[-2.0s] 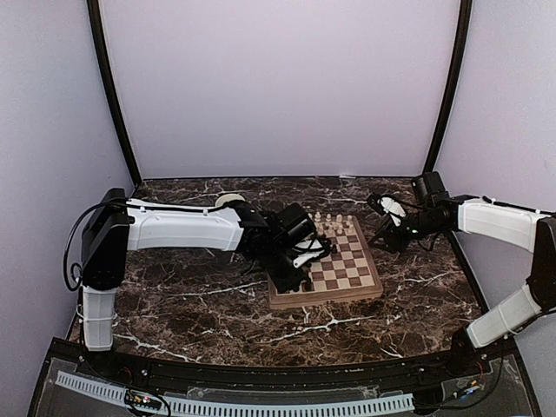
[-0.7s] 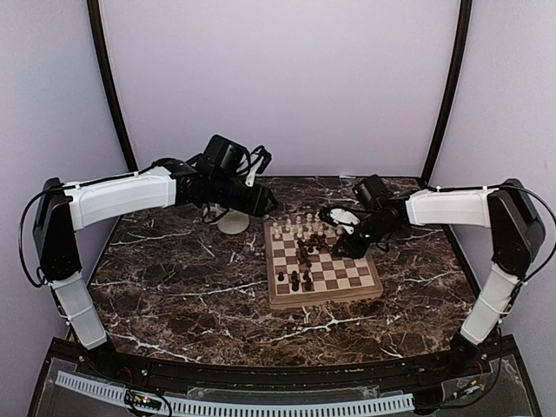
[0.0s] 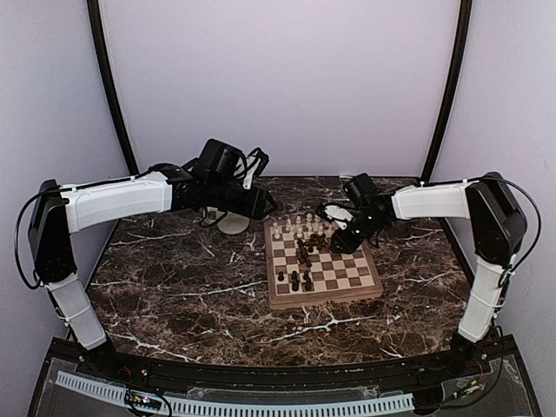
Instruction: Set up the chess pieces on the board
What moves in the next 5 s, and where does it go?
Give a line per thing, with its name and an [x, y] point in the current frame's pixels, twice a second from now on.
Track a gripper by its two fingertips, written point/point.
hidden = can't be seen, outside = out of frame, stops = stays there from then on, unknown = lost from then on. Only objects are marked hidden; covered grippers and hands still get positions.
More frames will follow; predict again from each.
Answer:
dark pawn: [334, 248] [335, 248] [343, 248] [339, 244] [332, 241] [332, 239] [334, 237] [336, 236] [333, 254] hidden hidden
robot's left gripper: [262, 204]/[276, 208] [263, 204]/[277, 208] [268, 205]/[281, 209] [306, 224]/[314, 221] [325, 236]/[331, 229] [329, 236]/[333, 230] [331, 239]/[334, 234] [334, 236]/[336, 234] [329, 249]/[332, 251] [324, 256]/[326, 259] [321, 269]/[322, 272]
robot's right gripper: [332, 249]/[337, 244] [335, 251]/[340, 246] [346, 252]/[349, 250] [343, 246]/[344, 243] [335, 240]/[336, 236] [335, 240]/[336, 237] [334, 240]/[335, 236] [344, 238]/[346, 229] [371, 237]/[377, 230] stops

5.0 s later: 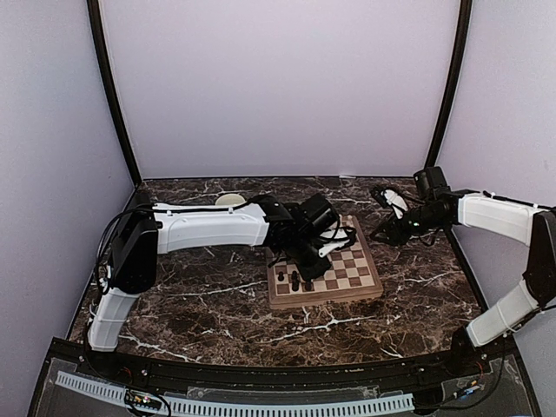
robot's left gripper: [321, 269]/[322, 272] [318, 273]/[320, 276] [317, 270]/[320, 276] [319, 261]/[325, 271] [286, 195]/[301, 203] [271, 202]/[286, 206] [270, 198]/[284, 202] stops
robot's right gripper: [372, 236]/[378, 229] [371, 237]/[378, 230] [371, 239]/[378, 232] [371, 239]/[378, 232] [353, 246]/[359, 238] [332, 253]/[338, 245] [319, 249]/[324, 242] [318, 242]/[323, 235] [312, 242]/[316, 237] [309, 244]/[312, 240] [310, 246]/[312, 244]

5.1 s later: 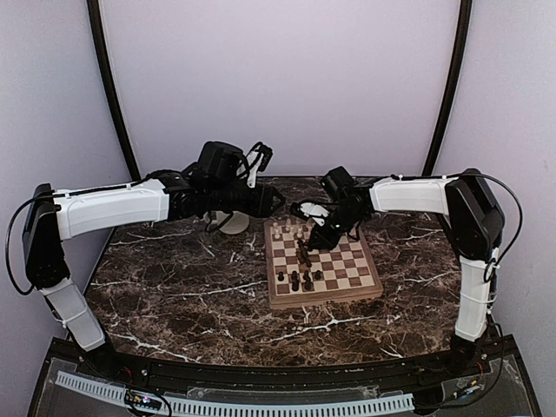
dark pawn: [310, 248] [318, 241] [324, 254] [329, 273] stops
dark brown pawn: hidden [313, 238] [313, 238] [313, 238] [313, 238] [313, 238] [313, 238] [313, 238] [313, 238] [313, 238] [324, 248]
robot's right gripper: [310, 246]/[311, 244] [316, 237]/[317, 235] [335, 265]/[336, 263] [330, 272]/[331, 270] [330, 271]/[331, 269] [328, 271]/[330, 264] [309, 240]/[312, 235] [310, 239]/[313, 235] [311, 238]/[315, 234] [311, 236]/[313, 234] [317, 231]/[318, 229]

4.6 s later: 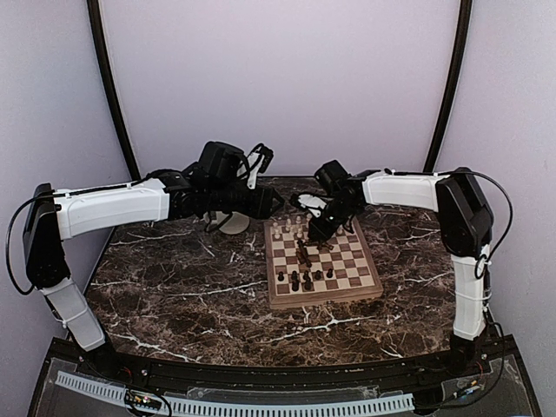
dark brown pawn: [313, 238] [328, 252] [343, 266] [344, 272] stops
robot's right gripper: [311, 236]/[313, 235] [318, 227]/[320, 225] [347, 260]/[348, 257] [344, 271]/[345, 268] [339, 269]/[340, 267] [339, 269]/[340, 266] [341, 268]/[342, 266] [341, 269]/[343, 266] [340, 271]/[343, 266] [337, 243]/[340, 237] [336, 247]/[339, 241]

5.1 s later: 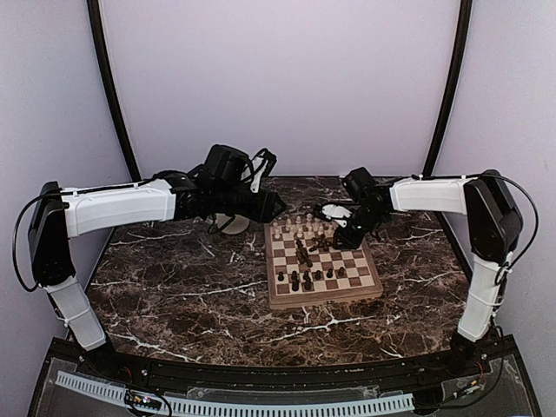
dark rook: [333, 242] [334, 244] [334, 239] [334, 235] [334, 234] [332, 239] [332, 239] [334, 231] [333, 210] [333, 202] [333, 200]
robot's left gripper: [270, 203]/[285, 208] [270, 203]/[285, 208] [270, 203]/[286, 208] [284, 226]/[297, 231] [318, 241]/[327, 235] [324, 240]/[329, 233] [326, 242]/[328, 238] [326, 237]/[328, 234] [323, 208]/[324, 206] [328, 204]/[329, 202] [329, 203]/[330, 201]
robot's right gripper: [334, 247]/[338, 241] [334, 248]/[335, 245] [341, 249]/[342, 246] [341, 243]/[342, 240] [339, 237]/[340, 233] [334, 241]/[335, 238] [334, 241]/[335, 238] [348, 219]/[351, 212] [350, 198]/[350, 202] [336, 200]/[334, 206] [335, 200]/[334, 201]

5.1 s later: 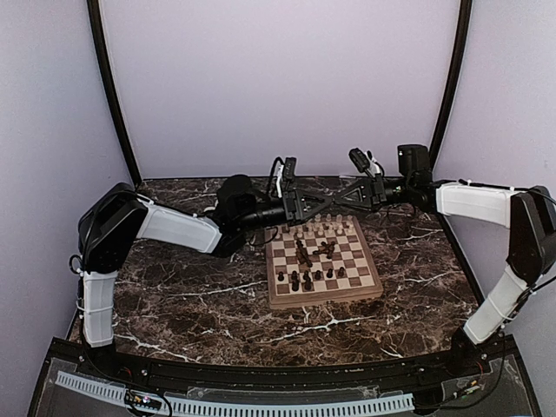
dark rook: [334, 200] [359, 216] [364, 251] [366, 276] stops
robot's left gripper: [328, 203]/[330, 200] [299, 194]/[315, 193] [250, 182]/[271, 186] [251, 184]/[271, 188] [251, 185]/[271, 190] [251, 186]/[271, 191] [251, 186]/[272, 191] [252, 187]/[273, 192] [259, 198]/[278, 203] [255, 205]/[273, 209] [250, 208]/[268, 210]
robot's right gripper: [335, 199]/[335, 201] [359, 212]/[361, 210] [368, 265]/[368, 261] [371, 276]/[371, 272] [370, 277]/[370, 273] [369, 278]/[369, 273] [370, 278]/[370, 273] [368, 279]/[368, 266] [350, 245]/[353, 237] [329, 245]/[330, 240] [325, 253]/[326, 247]

